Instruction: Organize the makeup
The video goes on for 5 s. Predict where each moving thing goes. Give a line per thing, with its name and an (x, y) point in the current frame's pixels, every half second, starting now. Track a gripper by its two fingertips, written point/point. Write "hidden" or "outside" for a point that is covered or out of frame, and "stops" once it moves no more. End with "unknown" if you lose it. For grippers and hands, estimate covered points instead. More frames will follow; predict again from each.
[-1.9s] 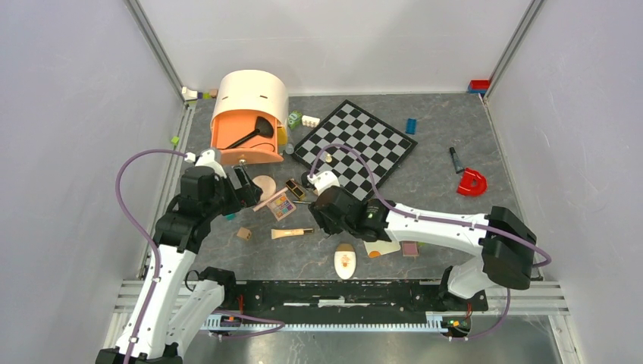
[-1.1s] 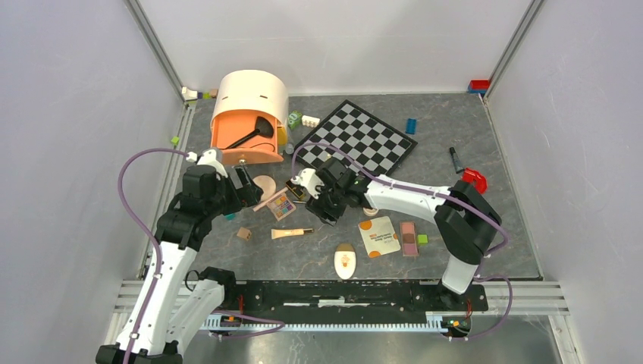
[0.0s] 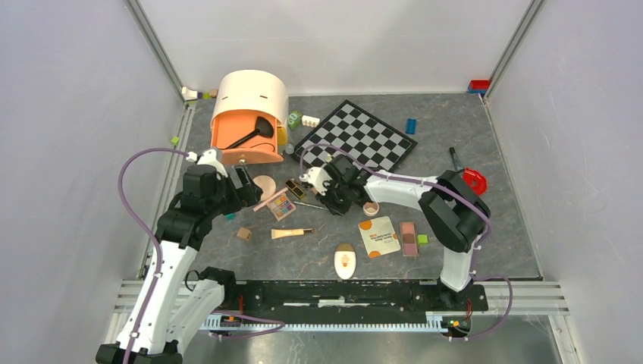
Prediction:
thin dark makeup brush: (312, 206) (317, 209) (315, 207) hidden (321, 215) (324, 210) (311, 204) (303, 204) (297, 199) (282, 179) (308, 198)
robot's left gripper: (235, 199)/(260, 190) (235, 199)/(260, 190) (235, 199)/(261, 190) (235, 199)/(261, 190) (234, 199)/(260, 190) (246, 195)/(267, 187) (294, 198)/(314, 196) (306, 190)/(310, 190) (300, 180)/(302, 180) (289, 161)/(291, 162) (318, 187)/(320, 187)
robot's right gripper: (333, 213)/(335, 209) (346, 228)/(349, 222) (329, 220)/(336, 205) (321, 220)/(324, 212) (336, 224)/(337, 223) (334, 218)/(335, 217) (313, 218)/(314, 217) (311, 219)/(312, 219) (315, 224)/(321, 218) (324, 232)/(337, 217) (309, 221)/(317, 206)

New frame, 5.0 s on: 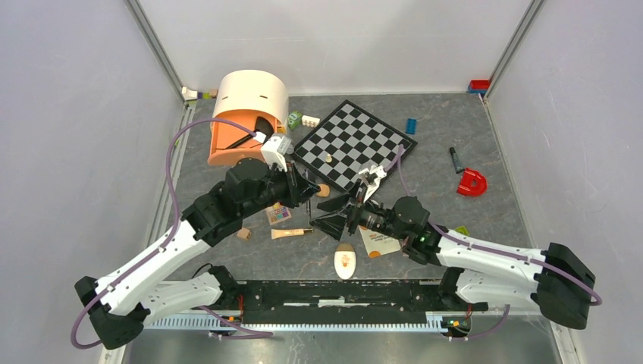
robot's left gripper: (318, 187)/(319, 187) (318, 187)/(322, 188) (318, 192)/(324, 193) (318, 193)/(318, 193) (266, 152)/(266, 152) (246, 138)/(246, 138) (251, 138)/(251, 138) (248, 130)/(248, 130) stops
robot's right gripper: (309, 221)/(317, 205) (306, 214)/(307, 213) (311, 207)/(311, 206) (312, 211)/(318, 205) (342, 216)/(358, 203) (354, 223)/(370, 210) (357, 228)/(374, 215) (356, 231)/(373, 218) (355, 236)/(372, 222) stops

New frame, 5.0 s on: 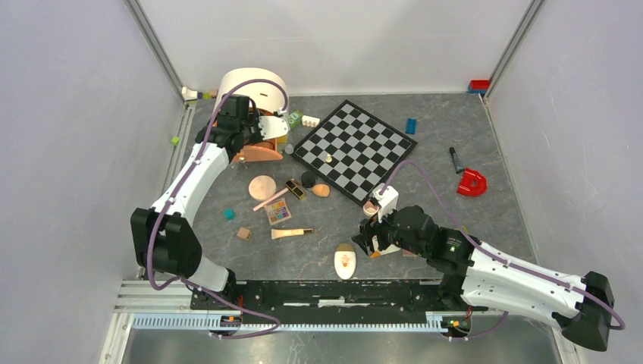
robot's left gripper: (244, 127)/(246, 132) (238, 110)/(243, 123) (202, 106)/(234, 122) (191, 161)/(224, 152) (201, 200)/(231, 189) (204, 202)/(233, 191) (209, 202)/(238, 192) (215, 203)/(243, 192) (227, 213)/(251, 200) (236, 215)/(258, 203) (240, 211)/(262, 199)
robot's right gripper: (352, 237)/(369, 222) (352, 235)/(369, 220) (353, 232)/(371, 218) (355, 232)/(373, 218) (358, 230)/(377, 219) (362, 226)/(382, 219) (365, 227)/(385, 220) (365, 231)/(386, 220) (364, 231)/(385, 220) (360, 232)/(382, 222) (350, 224)/(372, 217)

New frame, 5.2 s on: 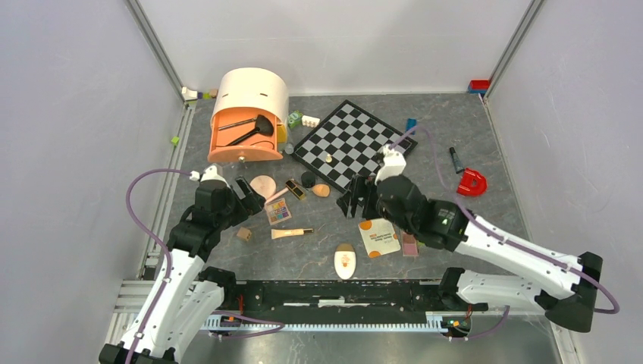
orange makeup sponge: (320, 190) (320, 190) (320, 190) (320, 190) (320, 190) (320, 190) (320, 190) (320, 190) (321, 191) (307, 195) (290, 199)
robot's left gripper: (241, 211)/(263, 199) (240, 211)/(263, 199) (240, 212)/(262, 199) (237, 209)/(260, 197) (232, 201)/(257, 193) (234, 200)/(259, 193) (234, 200)/(259, 193) (234, 200)/(259, 193) (235, 199)/(261, 192) (258, 184)/(278, 180) (269, 195)/(283, 191)
robot's right gripper: (339, 199)/(364, 196) (336, 161)/(364, 163) (337, 157)/(366, 158) (326, 149)/(354, 151) (331, 182)/(358, 178) (318, 194)/(339, 190) (309, 187)/(327, 184) (322, 190)/(332, 187) (328, 191)/(334, 189) (306, 198)/(310, 196) (286, 202)/(289, 199)

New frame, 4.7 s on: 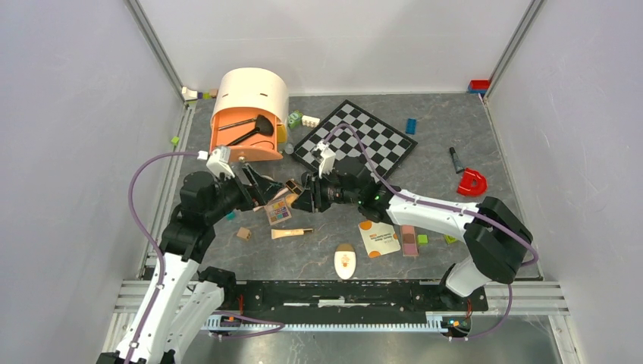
orange makeup sponge: (293, 199) (287, 199) (281, 199) (279, 197) (265, 165) (248, 137) hidden hidden hidden (239, 128) (239, 128)
robot's left gripper: (264, 189)/(282, 184) (271, 196)/(283, 192) (274, 195)/(281, 193) (278, 195)/(280, 194) (260, 154)/(264, 153) (241, 129)/(245, 128) (234, 125)/(238, 125) (225, 130)/(238, 131) (224, 127)/(241, 127) (217, 152)/(240, 148) (214, 183)/(240, 176)
robot's right gripper: (293, 203)/(297, 201) (284, 201)/(288, 198) (281, 200)/(285, 197) (281, 201)/(290, 193) (308, 202)/(321, 190) (329, 215)/(345, 205) (337, 218)/(354, 208) (339, 221)/(356, 210) (343, 221)/(360, 210) (346, 213)/(366, 205) (334, 190)/(352, 185)

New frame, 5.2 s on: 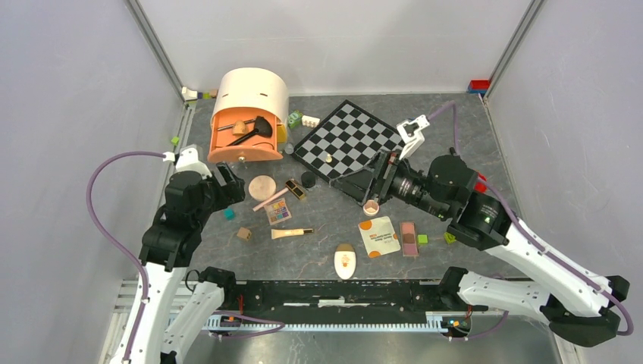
orange organizer drawer: (246, 136) (246, 136) (246, 136) (246, 136) (246, 136) (247, 133) (249, 130) (250, 126) (252, 121) (252, 118) (252, 115)
robot's left gripper: (216, 188)/(242, 180) (215, 189)/(241, 180) (219, 189)/(245, 180) (232, 182)/(253, 174) (234, 170)/(255, 162) (236, 164)/(258, 156) (237, 156)/(259, 150) (237, 144)/(254, 138) (232, 133)/(249, 128) (235, 129)/(250, 125) (236, 120)/(251, 116)
robot's right gripper: (332, 180)/(349, 176) (327, 162)/(344, 162) (338, 167)/(355, 171) (363, 207)/(385, 208) (379, 212)/(405, 214) (383, 211)/(408, 213) (378, 216)/(403, 217) (369, 219)/(392, 219) stops

